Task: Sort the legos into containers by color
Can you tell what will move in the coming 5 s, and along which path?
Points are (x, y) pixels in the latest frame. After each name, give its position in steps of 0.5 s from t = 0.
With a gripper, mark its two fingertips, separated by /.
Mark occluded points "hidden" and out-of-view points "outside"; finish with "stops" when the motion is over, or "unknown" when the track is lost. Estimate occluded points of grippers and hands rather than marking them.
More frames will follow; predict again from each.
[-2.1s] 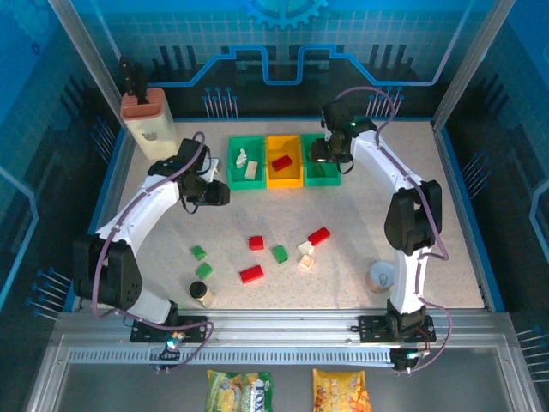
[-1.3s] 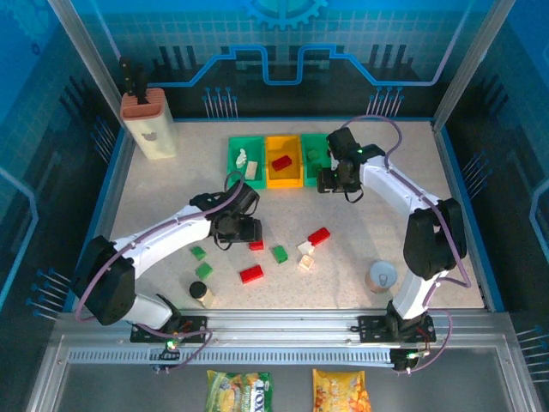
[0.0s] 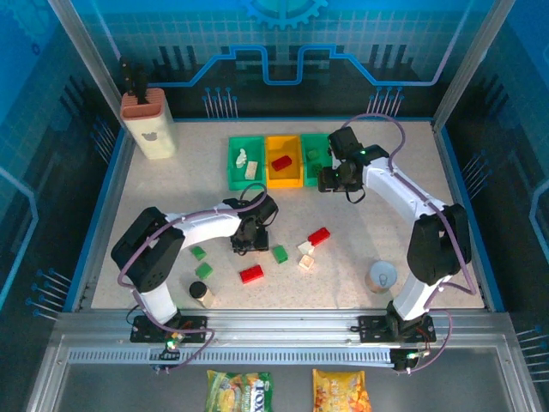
small red lego brick: (256, 243) hidden hidden hidden hidden (289, 174) stops
robot's left gripper: (246, 248)/(261, 248) (249, 242)/(262, 242) (266, 205)/(278, 205) (272, 177)/(284, 177) (277, 170)/(289, 170) (278, 171)/(291, 171) (279, 170)/(293, 169) (274, 165)/(288, 164) (245, 180)/(259, 179) (204, 184)/(218, 180) (182, 186)/(197, 182)
robot's right gripper: (324, 186)/(340, 186) (325, 186)/(340, 185) (330, 187)/(345, 187) (336, 190)/(353, 189) (341, 192)/(357, 192) (341, 193)/(358, 192) (341, 193)/(358, 192) (341, 193)/(358, 192) (327, 203)/(343, 201) (297, 220)/(313, 216) (280, 236)/(295, 231)

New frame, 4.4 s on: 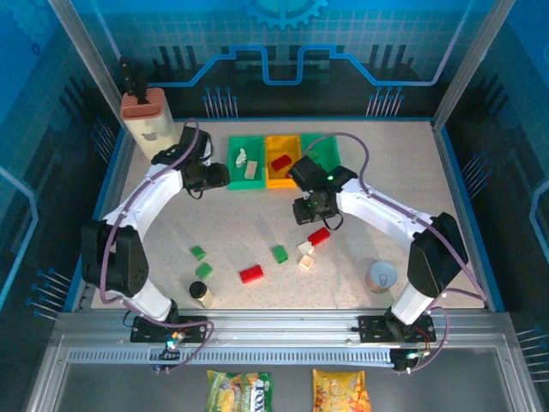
green lego brick: (280, 254) (280, 254) (280, 254) (280, 254) (280, 254) (280, 253) (290, 234) (314, 210) hidden hidden hidden
robot's left gripper: (210, 184)/(225, 180) (184, 185)/(199, 180) (181, 196)/(196, 192) stops
robot's right gripper: (303, 217)/(318, 213) (282, 234)/(298, 229) (273, 246)/(288, 241) (274, 257)/(288, 251) (278, 259)/(289, 254) (278, 257)/(288, 253) (285, 237)/(295, 234) (310, 214)/(320, 212) (321, 179)/(332, 178) (318, 161)/(328, 160) (317, 158)/(327, 157)

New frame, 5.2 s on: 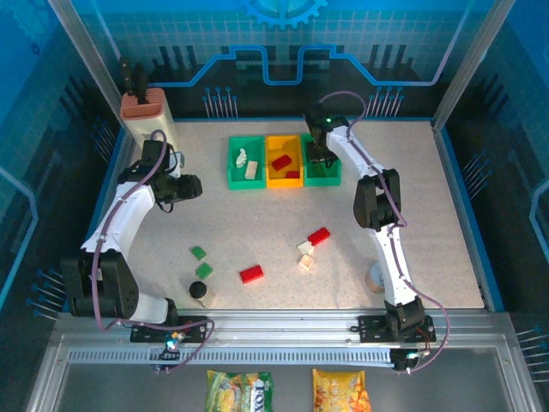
green lego brick: (198, 252) (198, 252) (198, 252) (198, 252) (198, 252) (198, 252) (198, 252) (198, 253) (200, 251) (205, 246) (210, 233)
robot's left gripper: (182, 193)/(197, 190) (183, 193)/(197, 190) (184, 194)/(199, 191) (186, 211)/(201, 207) (186, 244)/(202, 238) (185, 254)/(202, 246) (188, 259)/(203, 251) (193, 261)/(206, 254) (197, 254)/(208, 249) (200, 251)/(211, 247) (203, 250)/(212, 247)
robot's right gripper: (318, 160)/(328, 159) (318, 156)/(331, 153) (317, 150)/(331, 147) (320, 163)/(334, 161) (325, 172)/(340, 171) (324, 176)/(339, 175) (323, 173)/(339, 172) (326, 176)/(341, 176) (328, 176)/(343, 176) (331, 178)/(346, 177) (335, 179)/(350, 178)

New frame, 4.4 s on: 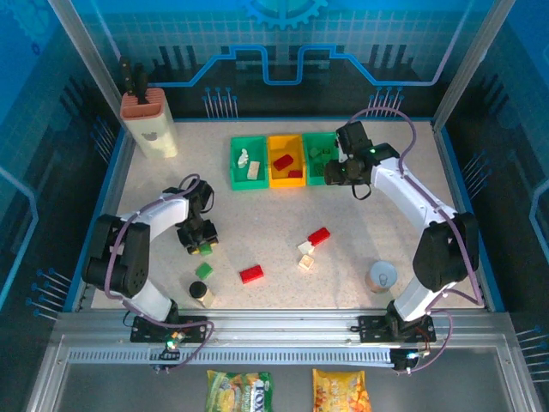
green lego brick: (204, 248) (209, 236) (213, 223) (230, 204) (250, 188) hidden (324, 165) (329, 169) stops
robot's left gripper: (199, 250)/(211, 246) (202, 250)/(211, 247) (207, 235)/(215, 232) (223, 206)/(232, 204) (267, 176)/(276, 175) (312, 156)/(320, 155) (318, 154)/(330, 152) (318, 153)/(331, 151) (303, 161)/(317, 162) (272, 193)/(286, 195) (233, 231)/(250, 235)
robot's right gripper: (330, 177)/(345, 177) (334, 178)/(350, 178) (337, 179)/(353, 179) (345, 178)/(361, 177) (352, 187)/(368, 187) (357, 187)/(373, 187) (360, 190)/(376, 190) (360, 192)/(376, 192) (347, 198)/(363, 197) (335, 210)/(351, 209) (333, 214)/(349, 212)

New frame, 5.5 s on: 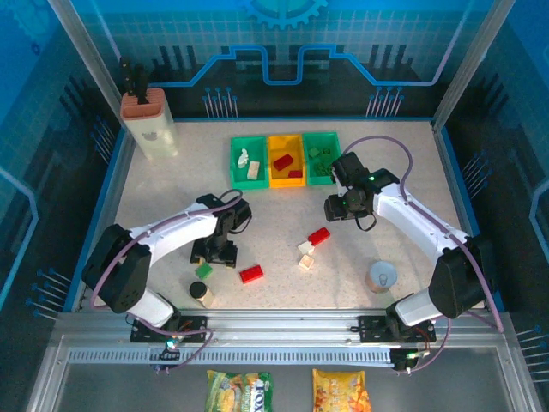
green lego brick: (203, 270) (203, 270) (209, 266) (216, 260) (220, 257) (221, 257) (221, 257) (229, 239) (236, 221) (244, 208) hidden
robot's left gripper: (202, 263)/(224, 266) (192, 275)/(214, 271) (203, 272)/(219, 267) (210, 261)/(227, 255) (214, 257)/(232, 253) (212, 258)/(231, 254) (215, 261)/(231, 257) (216, 260)/(230, 257) (225, 235)/(239, 232) (253, 198)/(265, 196) (294, 169)/(305, 167)
robot's right gripper: (332, 214)/(347, 212) (331, 219)/(347, 216) (332, 220)/(347, 217) (333, 219)/(349, 216) (334, 220)/(350, 217) (334, 220)/(350, 217) (335, 221)/(351, 218) (336, 221)/(351, 218) (337, 217)/(353, 215) (354, 209)/(370, 210) (366, 206)/(382, 207)

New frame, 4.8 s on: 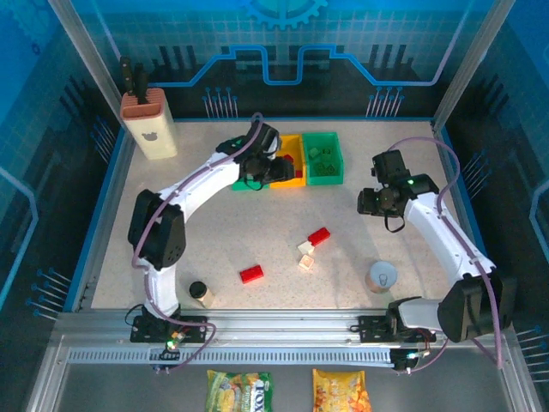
robot's left gripper: (279, 178)/(291, 176) (310, 156)/(320, 153) (318, 147)/(328, 144) (316, 145)/(328, 140) (311, 148)/(323, 144) (288, 172)/(302, 171) (256, 190)/(271, 190) (223, 188)/(239, 189) (219, 190)/(234, 192) stops
robot's right gripper: (364, 206)/(380, 208) (368, 206)/(384, 208) (368, 206)/(385, 207) (370, 208)/(386, 210) (367, 208)/(383, 210) (347, 216)/(362, 216) (326, 223)/(345, 226) (320, 231)/(336, 242) (313, 232)/(327, 244) (311, 233)/(323, 243) (314, 235)/(322, 241)

